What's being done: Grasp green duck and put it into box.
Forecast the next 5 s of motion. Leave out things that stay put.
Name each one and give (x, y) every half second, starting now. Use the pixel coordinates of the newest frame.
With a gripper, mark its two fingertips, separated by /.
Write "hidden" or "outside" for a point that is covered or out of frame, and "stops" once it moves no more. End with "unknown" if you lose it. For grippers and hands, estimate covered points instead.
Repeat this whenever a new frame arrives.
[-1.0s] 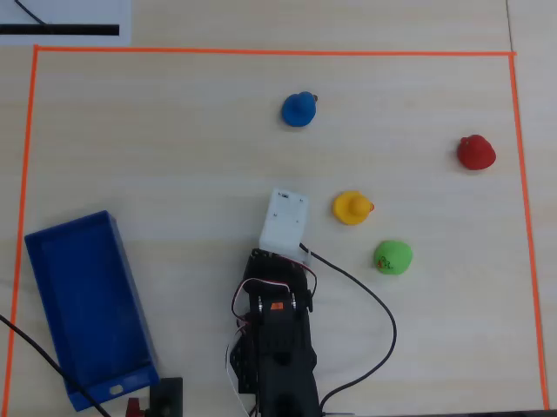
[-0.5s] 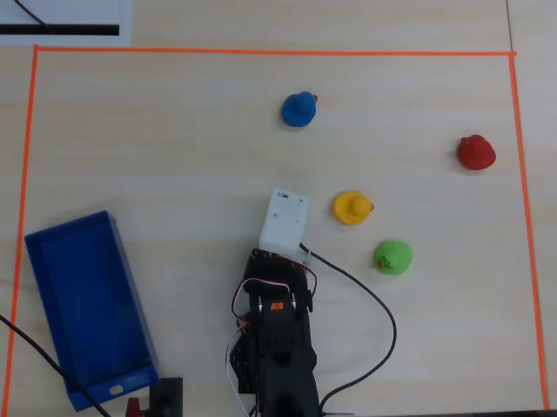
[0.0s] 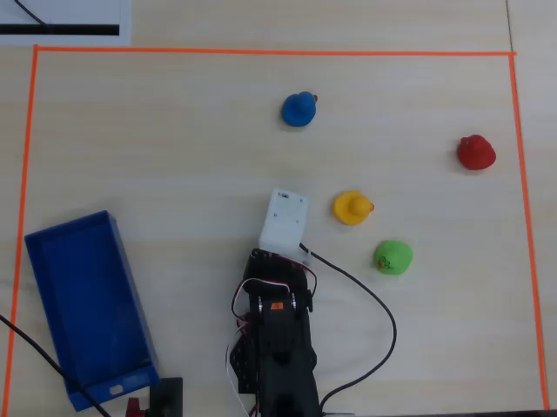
gripper: (271, 256)/(268, 256) (271, 256)/(268, 256) (271, 256)/(268, 256) (276, 257)/(276, 257) (302, 245)/(277, 234) (391, 244)/(354, 218) (395, 262)/(360, 234) (410, 260)/(376, 230) (407, 265)/(374, 235) (408, 266)/(387, 247) (406, 259)/(402, 253)

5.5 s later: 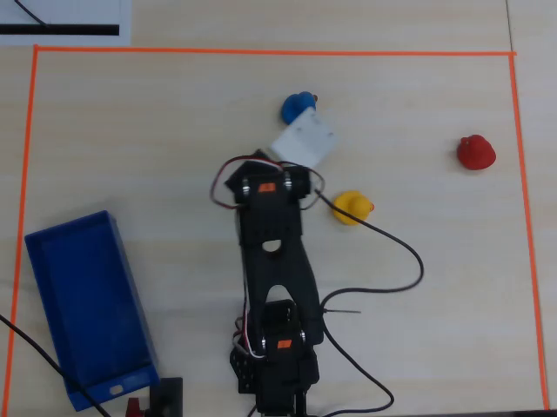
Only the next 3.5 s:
gripper: (273, 190)/(267, 184) (102, 295)/(93, 296) (68, 305)/(57, 307) (99, 248)/(81, 250) (241, 173)/(241, 173) (276, 221)/(275, 221) (277, 257)/(276, 257) (277, 257)/(277, 257)

